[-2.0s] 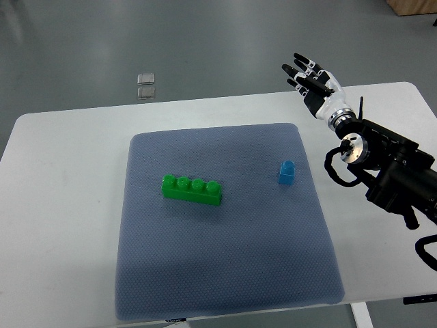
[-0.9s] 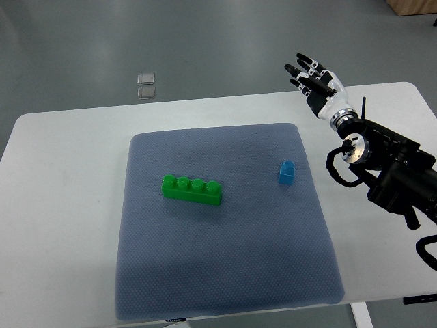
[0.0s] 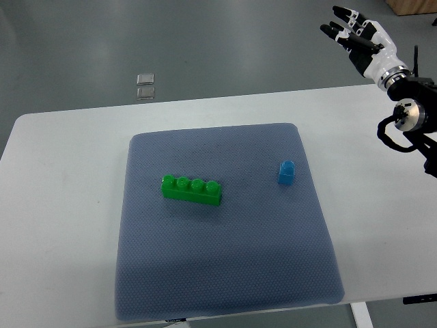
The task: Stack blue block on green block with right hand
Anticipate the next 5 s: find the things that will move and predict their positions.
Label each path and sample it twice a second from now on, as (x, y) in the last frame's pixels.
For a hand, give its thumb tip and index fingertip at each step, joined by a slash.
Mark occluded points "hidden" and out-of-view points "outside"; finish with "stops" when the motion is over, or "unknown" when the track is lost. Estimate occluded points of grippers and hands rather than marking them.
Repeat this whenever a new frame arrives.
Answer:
white and black robot hand: (321, 27)/(333, 8) (290, 43)/(289, 6) (278, 111)/(254, 84) (284, 141)/(256, 121) (294, 163)/(266, 148) (296, 174)/(269, 161) (294, 180)/(266, 167) (296, 179)/(270, 167) (297, 180)/(272, 167) (298, 179)/(274, 167) (297, 177)/(275, 168)

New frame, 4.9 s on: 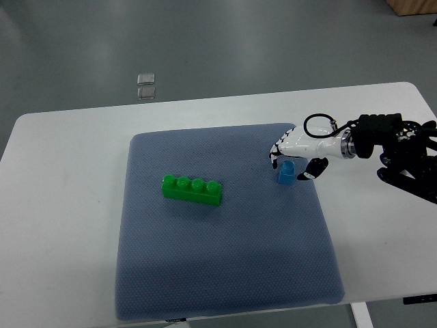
blue block: (287, 173) (286, 173) (283, 174) (281, 172) (266, 160) (221, 150) (197, 164) (196, 169) (196, 174) (195, 178) (196, 179)
white and black robot hand: (298, 178)/(275, 168) (294, 176)/(274, 169) (291, 174)/(274, 171) (289, 172)/(273, 169) (275, 160)/(258, 157) (229, 149)/(211, 147) (206, 163)/(187, 162) (205, 168)/(186, 167) (205, 172)/(186, 171) (204, 176)/(186, 175) (204, 177)/(186, 176)

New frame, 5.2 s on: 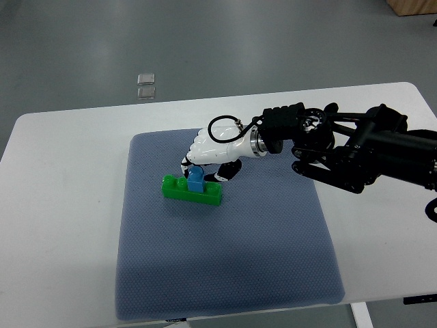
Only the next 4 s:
white and black robot hand: (204, 178)/(186, 177) (202, 180)/(185, 179) (201, 181)/(183, 180) (204, 180)/(183, 175) (209, 152)/(189, 138) (215, 106)/(201, 80) (220, 60)/(213, 23) (274, 65)/(285, 44) (282, 63)/(290, 51)

